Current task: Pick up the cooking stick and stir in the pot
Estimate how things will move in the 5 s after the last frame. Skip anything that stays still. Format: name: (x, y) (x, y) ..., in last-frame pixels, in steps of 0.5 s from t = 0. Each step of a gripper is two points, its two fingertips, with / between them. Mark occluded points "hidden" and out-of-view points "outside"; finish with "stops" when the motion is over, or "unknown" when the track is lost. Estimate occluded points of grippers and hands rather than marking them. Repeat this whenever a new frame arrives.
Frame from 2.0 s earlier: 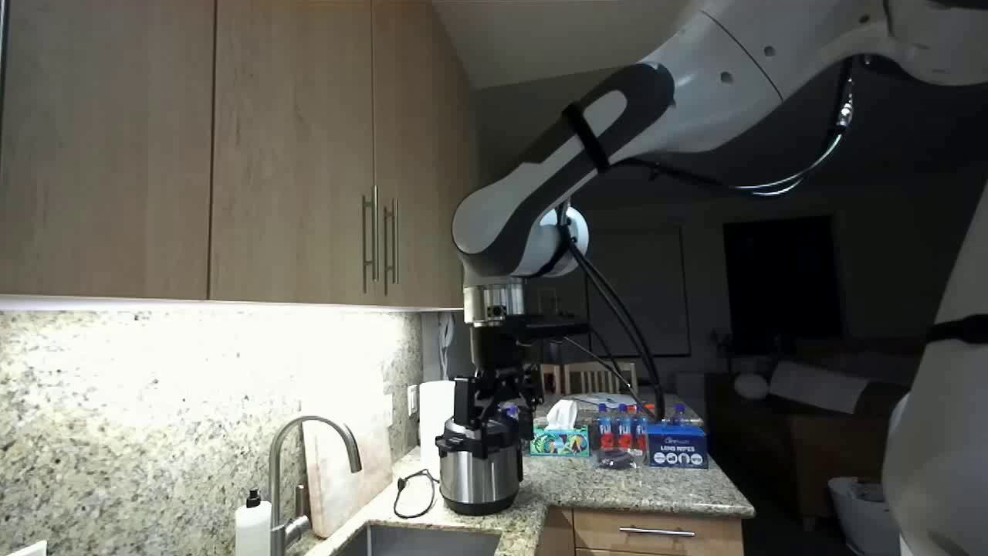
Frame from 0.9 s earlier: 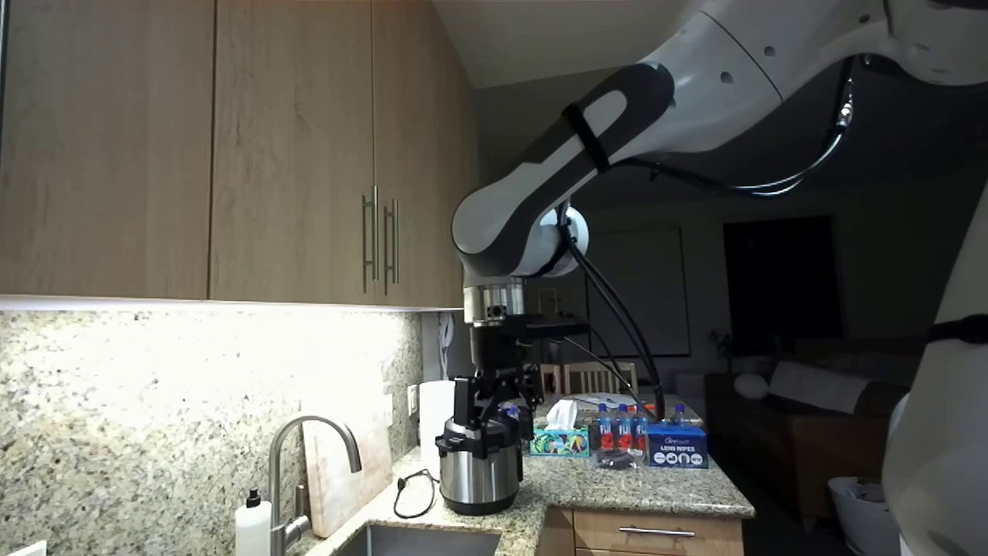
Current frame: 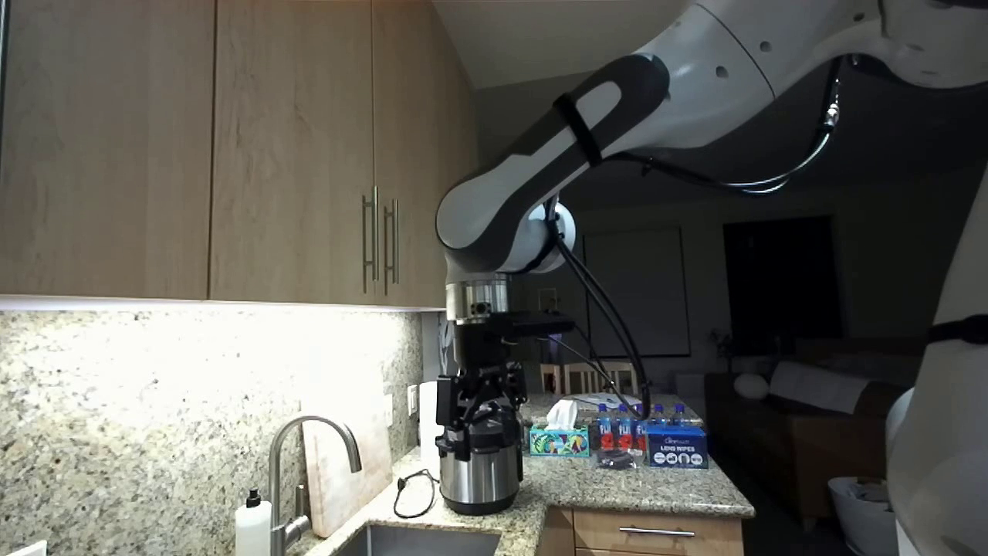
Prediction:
gripper: (510, 439)/(466, 459) (492, 444)/(450, 466) (468, 461)/(435, 486) (452, 480)/(430, 504) (445, 494)/(432, 514) (436, 505)/(422, 521) (417, 541)/(401, 552) (395, 554)/outside outside outside outside

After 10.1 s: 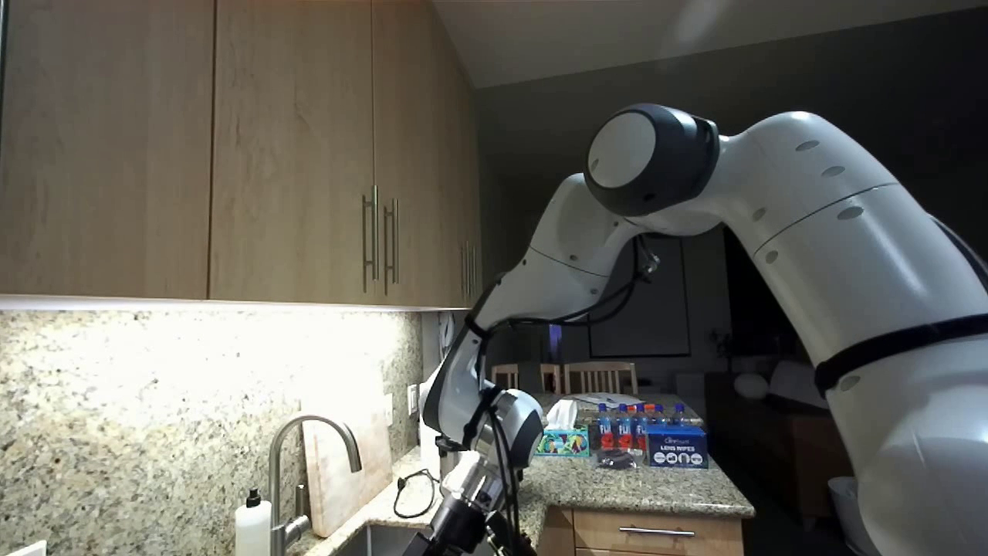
wooden cooking stick: hidden hidden hidden hidden hidden (401, 551) (361, 544) (312, 545) (277, 546) (264, 548) (255, 550)
gripper: outside outside outside outside outside (428, 535)/(416, 540) (377, 506)/(363, 512) (323, 504)/(305, 510) (284, 527)/(264, 531) (270, 547)/(249, 550) (268, 548)/(247, 552)

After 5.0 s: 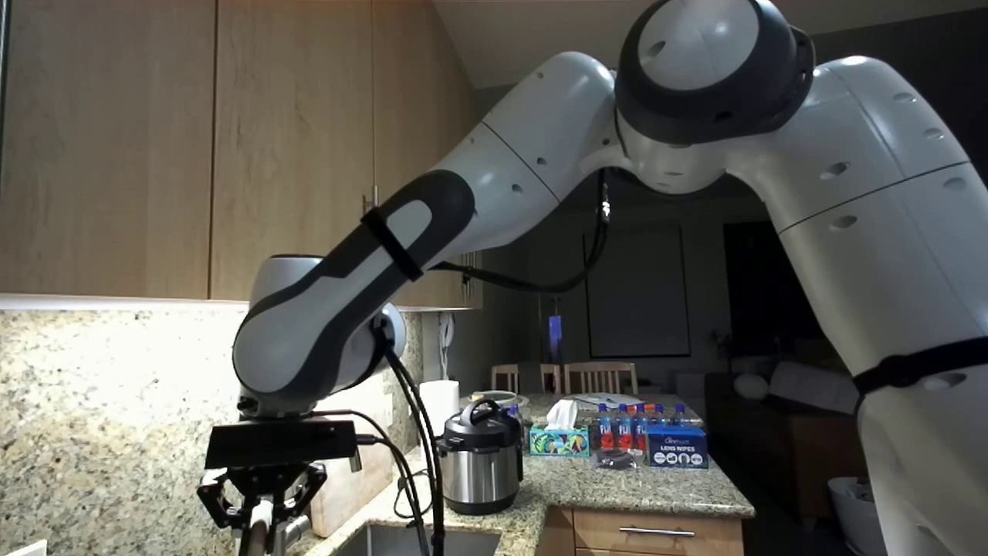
wooden cooking stick: (255, 550) (243, 551) (250, 551) (270, 552) (282, 553) (303, 552) (333, 552) (359, 547) (351, 536) stops
gripper: (268, 548)/(247, 552) outside outside outside outside outside outside (375, 542)/(356, 542) (372, 500)/(354, 501) (366, 511)/(349, 512) (366, 519)/(350, 521)

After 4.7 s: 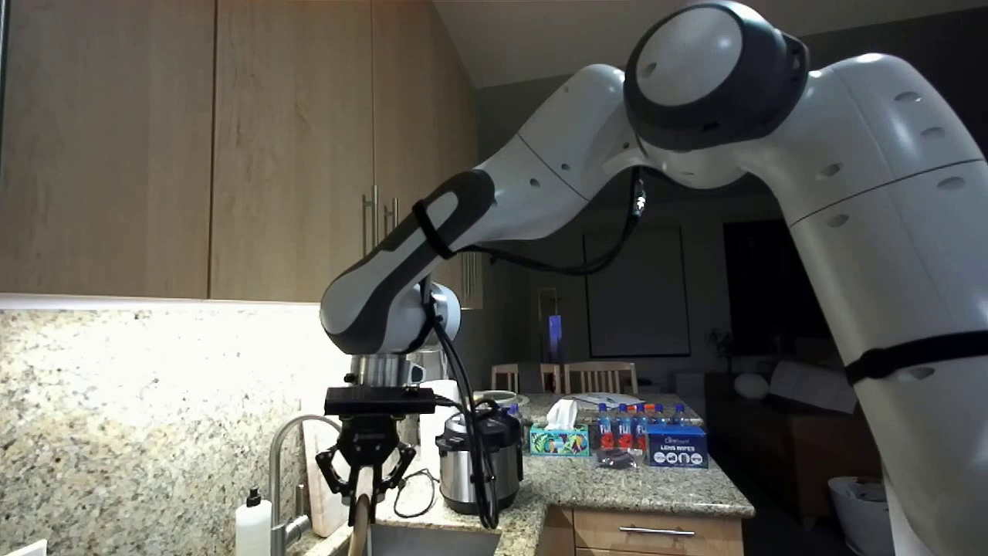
wooden cooking stick: (358, 542) (338, 541) (309, 547) (289, 548) (301, 548) (313, 546) (316, 544) (294, 546) (270, 547) (258, 548) (246, 551)
gripper: (372, 521)/(355, 523) (354, 514)/(338, 516) (321, 534)/(304, 537) (300, 544)/(281, 548) (312, 543)/(294, 547) (330, 533)/(313, 537) (330, 518)/(314, 522) (306, 525)/(289, 529) (278, 532)/(259, 537) (270, 539)/(251, 545) outside

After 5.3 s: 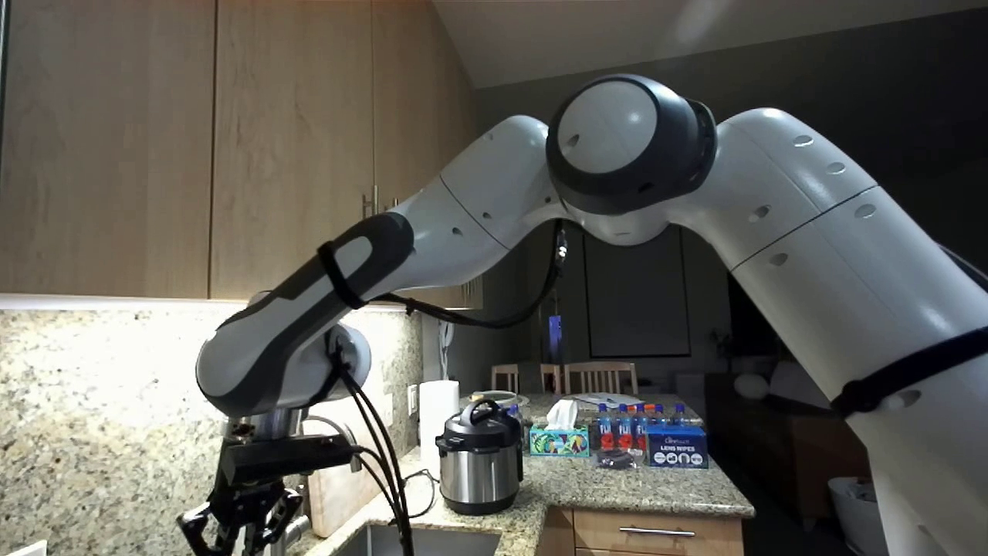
wooden cooking stick: (238, 553) (275, 553) (331, 552) (348, 544) (330, 542) (299, 548) (298, 551) (335, 551) (356, 547) (351, 545) (321, 548)
gripper: outside outside outside (369, 509)/(355, 507) (349, 508)/(334, 507) (307, 540)/(290, 541) outside outside (382, 510)/(369, 507) (377, 508)/(363, 505) (337, 533)/(322, 532)

